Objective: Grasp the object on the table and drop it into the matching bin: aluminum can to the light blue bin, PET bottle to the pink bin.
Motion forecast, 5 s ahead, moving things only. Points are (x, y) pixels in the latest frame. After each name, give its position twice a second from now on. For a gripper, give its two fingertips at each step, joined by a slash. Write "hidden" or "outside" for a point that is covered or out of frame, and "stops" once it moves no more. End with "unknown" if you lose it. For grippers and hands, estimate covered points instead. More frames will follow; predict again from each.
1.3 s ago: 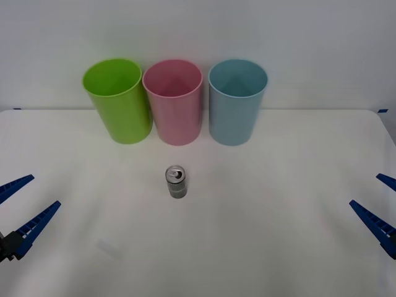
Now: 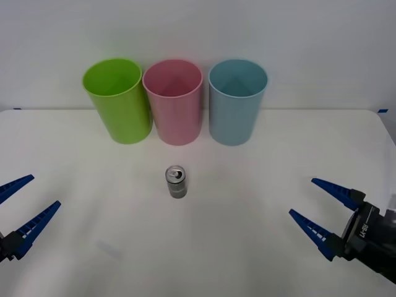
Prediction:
silver aluminum can: (176, 181) (176, 181) (176, 181) (176, 181) (176, 181) (176, 181) (176, 181) (180, 180) (185, 179) (198, 177) (241, 174)
robot's right gripper: (297, 209)/(317, 180) (262, 209)/(284, 182) (231, 208)/(255, 182) (203, 202)/(227, 178) (184, 195)/(209, 173) (169, 189)/(195, 168) (161, 186)/(187, 166) (160, 185)/(185, 167) (171, 177)/(175, 174) (188, 172)/(190, 171) (229, 166)/(231, 165)

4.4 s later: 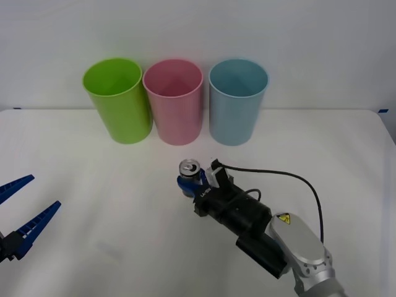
silver aluminum can: (190, 178) (232, 174) (261, 151) (277, 117) (274, 81) (264, 62) (250, 54) (242, 74) (238, 93) hidden hidden
robot's right gripper: (181, 172)/(183, 171) (220, 169)/(222, 167) (255, 148)/(257, 147) (268, 107)/(270, 105) (265, 72)/(267, 70) (256, 49)/(258, 48) (241, 43)/(243, 42) (235, 45)/(246, 41) (224, 53)/(259, 41) (231, 71)/(267, 55) (250, 111)/(284, 90)

